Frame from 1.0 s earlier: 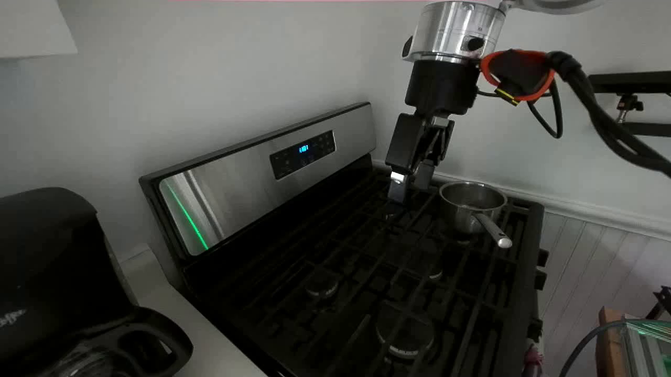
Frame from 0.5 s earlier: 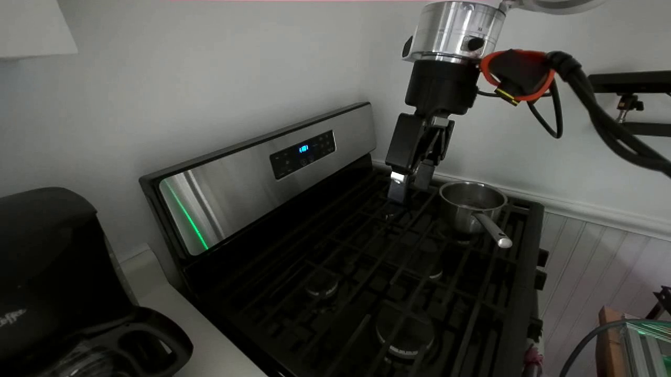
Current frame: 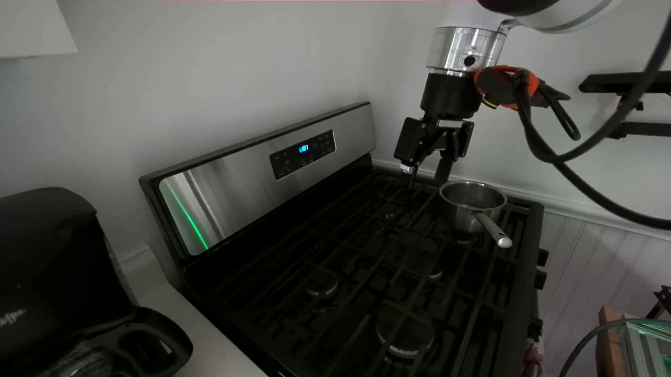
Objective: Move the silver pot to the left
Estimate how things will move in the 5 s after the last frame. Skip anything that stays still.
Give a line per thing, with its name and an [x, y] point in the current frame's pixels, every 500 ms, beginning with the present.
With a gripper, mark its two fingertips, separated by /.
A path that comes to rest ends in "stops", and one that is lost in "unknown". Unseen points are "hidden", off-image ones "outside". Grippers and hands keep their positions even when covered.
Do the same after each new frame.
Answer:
silver pot: [474, 209] [474, 209] [474, 209] [474, 209] [474, 209] [473, 209] [469, 210] [460, 212] [447, 216] [436, 219] [433, 222]
gripper: [440, 181]/[408, 187] [482, 181]/[444, 188] [510, 209]/[466, 214] [514, 224]/[475, 226] [501, 231]/[483, 231] [497, 231]/[484, 231] [496, 231]/[483, 231] [493, 231]/[480, 232] [492, 233]/[480, 235] [488, 236]/[478, 240] [488, 238]/[478, 242]

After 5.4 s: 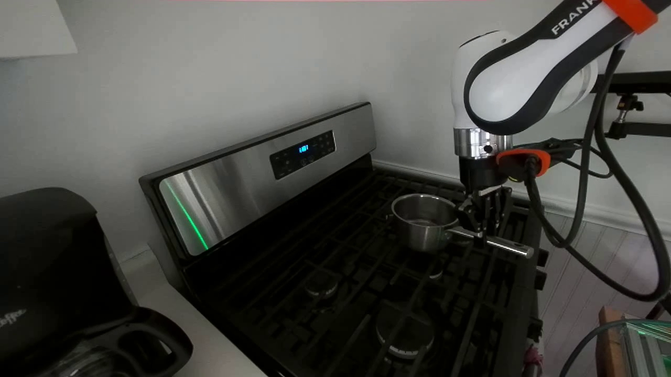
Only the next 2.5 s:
gripper: [490, 240]/[482, 245] [491, 236]/[486, 243] [491, 235]/[487, 243] [495, 234]/[488, 251] [486, 203]/[472, 226] [477, 150]/[458, 168]

